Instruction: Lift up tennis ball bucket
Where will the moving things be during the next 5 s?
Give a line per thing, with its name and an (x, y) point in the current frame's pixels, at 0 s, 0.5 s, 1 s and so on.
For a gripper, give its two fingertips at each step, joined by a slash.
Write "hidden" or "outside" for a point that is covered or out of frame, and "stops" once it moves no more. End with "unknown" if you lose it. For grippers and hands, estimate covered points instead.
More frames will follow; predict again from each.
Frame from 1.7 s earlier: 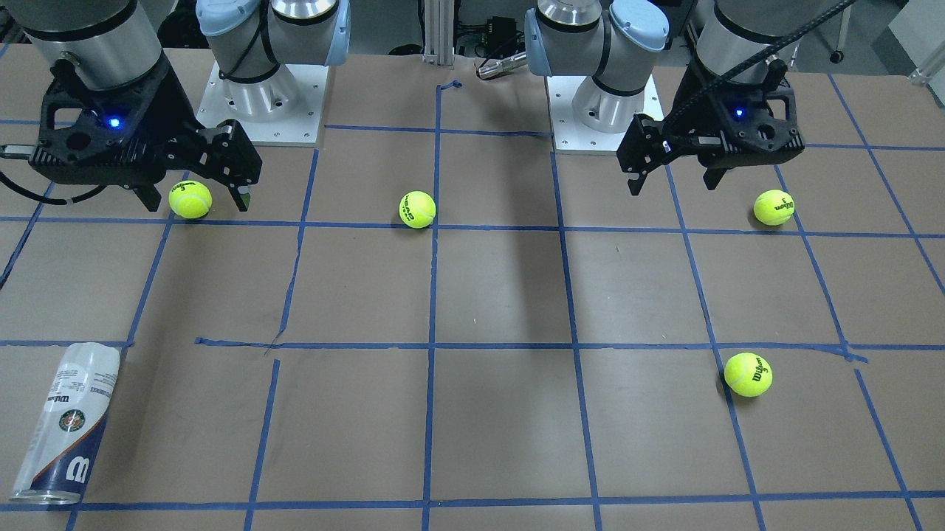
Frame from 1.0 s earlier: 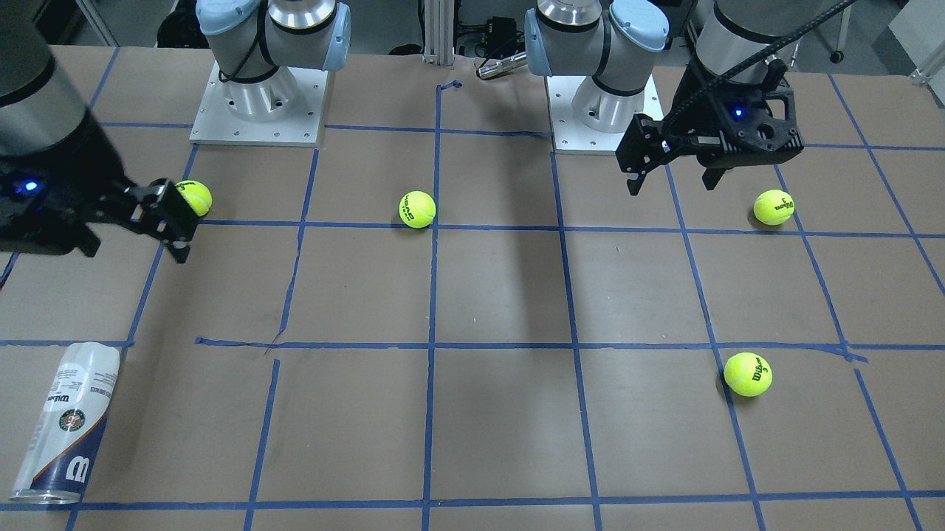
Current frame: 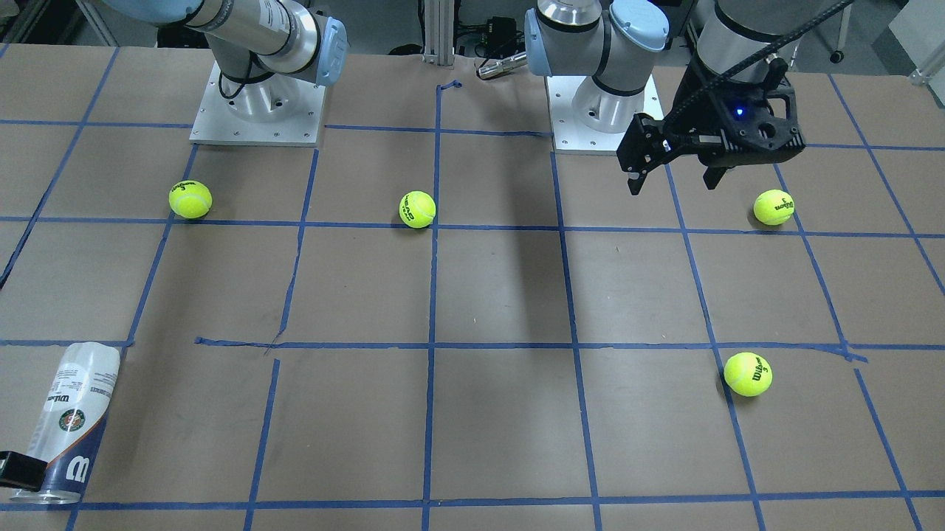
clear tennis ball can with white and blue label: (68, 422) (68, 422) (68, 422) (68, 422) (72, 419) (79, 416) (190, 398) (324, 373) (409, 352) (443, 351) (461, 352)
robot's right gripper: (37, 480)/outside (59, 482)/outside (80, 483)/(13, 486) (81, 492)/(13, 495) (81, 492)/(20, 495) (82, 492)/(23, 497) (216, 457)/(151, 479) (417, 385)/(382, 428) (498, 339)/(495, 382) (518, 326)/(529, 363) (523, 318)/(533, 357)

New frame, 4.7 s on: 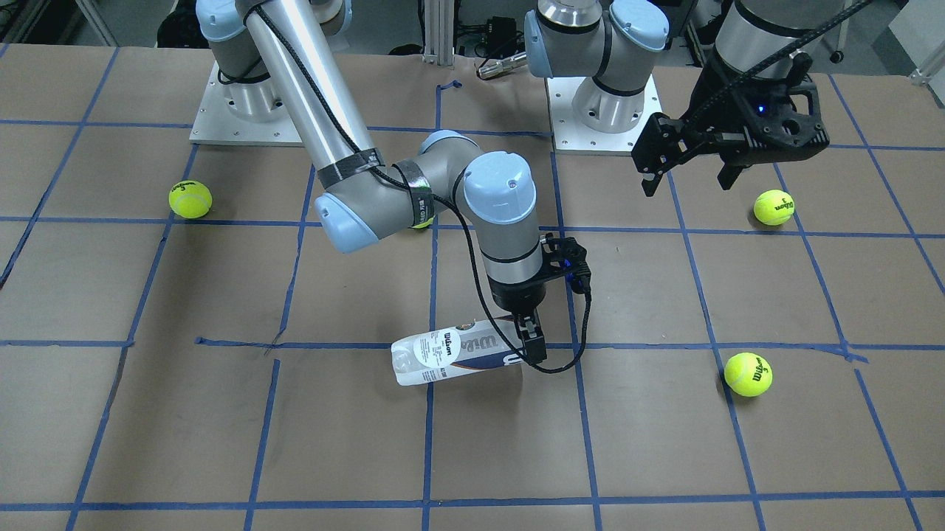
clear tennis ball can with white and blue label: (459, 351) (463, 353) (467, 355) (471, 357) (471, 357) (471, 357) (471, 357) (485, 358) (509, 360) (533, 362) (592, 383)
robot's left gripper: (719, 186)/(650, 192) (718, 186)/(649, 192) (721, 183)/(652, 190) (681, 235)/(618, 237) (600, 316)/(549, 313) (561, 345)/(518, 342) (546, 355)/(506, 354) (531, 353)/(496, 353) (519, 357)/(501, 359) (542, 371)/(534, 373) (608, 379)/(605, 379)
robot's right gripper: (522, 322)/(533, 358) (521, 317)/(531, 360) (466, 318)/(463, 372) (386, 277)/(358, 336) (338, 225)/(281, 277) (285, 206)/(201, 235) (256, 165)/(170, 177) (262, 138)/(181, 137) (270, 137)/(192, 136) stops

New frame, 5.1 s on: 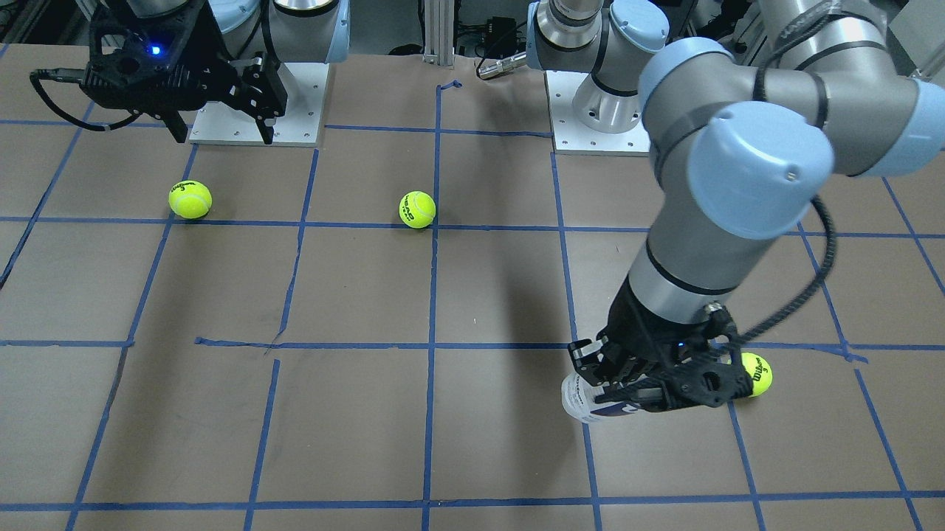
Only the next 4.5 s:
clear tennis ball can with white and blue label: (611, 391) (579, 395) (547, 399) (516, 402) (493, 399) (483, 395) (485, 392) (482, 389) stops
robot's left gripper: (610, 387)/(607, 387) (553, 416)/(550, 416) (513, 405)/(510, 405) (499, 393)/(495, 393) (519, 388)/(468, 385) (530, 374)/(460, 370) (544, 338)/(468, 335) (639, 301)/(561, 301) (733, 245)/(654, 248) (746, 201)/(669, 203)
robot's right gripper: (269, 138)/(191, 137) (268, 139)/(190, 138) (265, 140)/(185, 138) (264, 140)/(184, 137) (264, 140)/(185, 138) (264, 141)/(185, 138) (257, 154)/(174, 151) stops

